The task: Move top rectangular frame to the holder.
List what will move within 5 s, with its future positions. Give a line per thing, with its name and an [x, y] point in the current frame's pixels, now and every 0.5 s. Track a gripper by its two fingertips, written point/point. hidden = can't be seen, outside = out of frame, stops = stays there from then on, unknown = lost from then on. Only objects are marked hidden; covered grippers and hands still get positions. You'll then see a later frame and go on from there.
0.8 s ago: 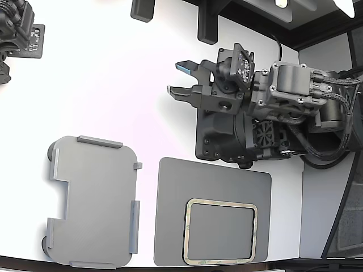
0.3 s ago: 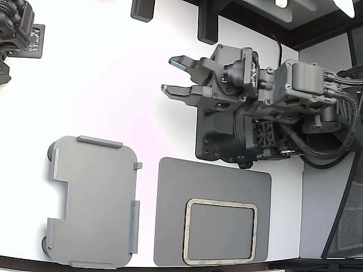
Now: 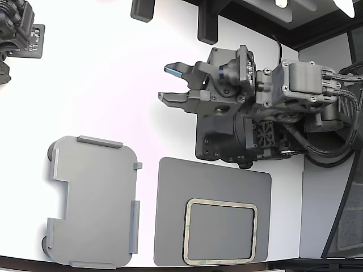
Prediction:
beige rectangular frame: [220, 232] [220, 232] [220, 232] [220, 232] [220, 232] [220, 232] [221, 233] [223, 237] [225, 241] [190, 230] [140, 214]
right gripper: [165, 69]/[159, 96] [162, 126]/[156, 154] [195, 176]/[190, 204] [215, 198]/[211, 223] [218, 195]/[213, 216] [218, 194]/[213, 213] [218, 195]/[215, 212] [218, 199]/[215, 211] [217, 204]/[216, 211] [196, 188]/[195, 193] [162, 179]/[161, 182]

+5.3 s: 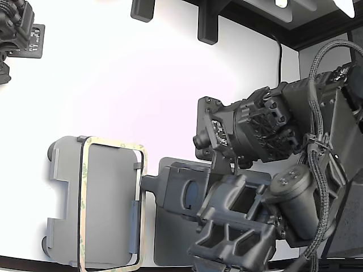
beige rectangular frame: [113, 206] [102, 203] [96, 204] [96, 204] [97, 204] [97, 203] [98, 203] [97, 203] stops
right gripper: [142, 181]/[140, 182] [133, 182]/[131, 183] [128, 184]/[126, 185] [128, 183]/[125, 184] [128, 183]/[126, 184] [128, 182]/[126, 183] [128, 182]/[126, 183] [128, 181]/[126, 182] [131, 177]/[128, 180] [148, 163]/[139, 170] [161, 109]/[155, 128]

